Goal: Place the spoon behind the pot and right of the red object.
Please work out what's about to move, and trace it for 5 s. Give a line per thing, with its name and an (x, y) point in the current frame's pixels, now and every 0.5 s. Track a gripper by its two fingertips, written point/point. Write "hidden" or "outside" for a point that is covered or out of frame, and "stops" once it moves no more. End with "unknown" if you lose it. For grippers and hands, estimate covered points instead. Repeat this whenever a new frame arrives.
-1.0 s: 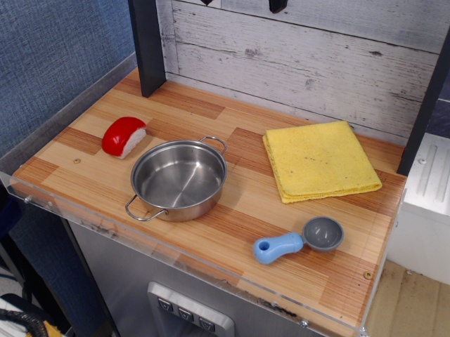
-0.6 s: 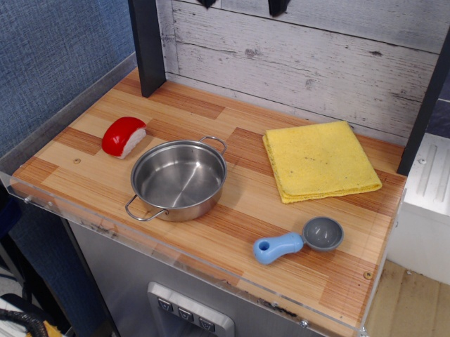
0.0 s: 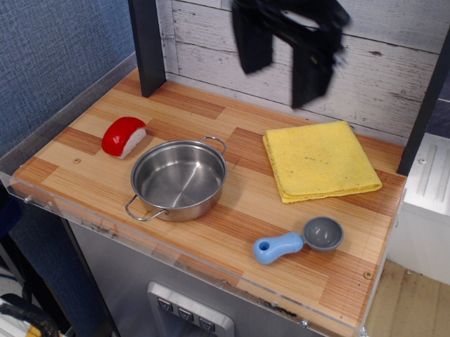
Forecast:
blue-handled gray spoon: (300, 241) (300, 241) (300, 241) (300, 241) (300, 241) (305, 244) (314, 245) (313, 218) (314, 171) (252, 91) (179, 74)
black robot gripper: (256, 70)/(301, 105) (258, 161)/(300, 202) (259, 194)/(298, 238) (272, 211)/(304, 256) (285, 227)/(309, 274) (293, 239)/(314, 277) (295, 247)/(308, 265) (295, 220)/(309, 238) (298, 173)/(313, 190) (236, 94)/(253, 109) (164, 79)/(181, 91)

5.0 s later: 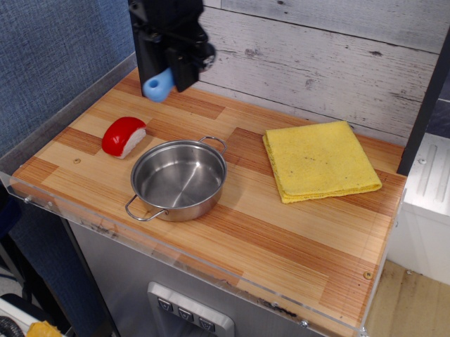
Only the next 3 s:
blue-handled gray spoon: (179, 74) (172, 87) (183, 110) (195, 121) stops
black robot gripper: (164, 79)/(181, 91) (154, 95)/(174, 103) (168, 116)/(186, 125) (181, 130)/(201, 140) (177, 130)/(212, 143) (168, 103)/(206, 113) (164, 53)/(205, 65)

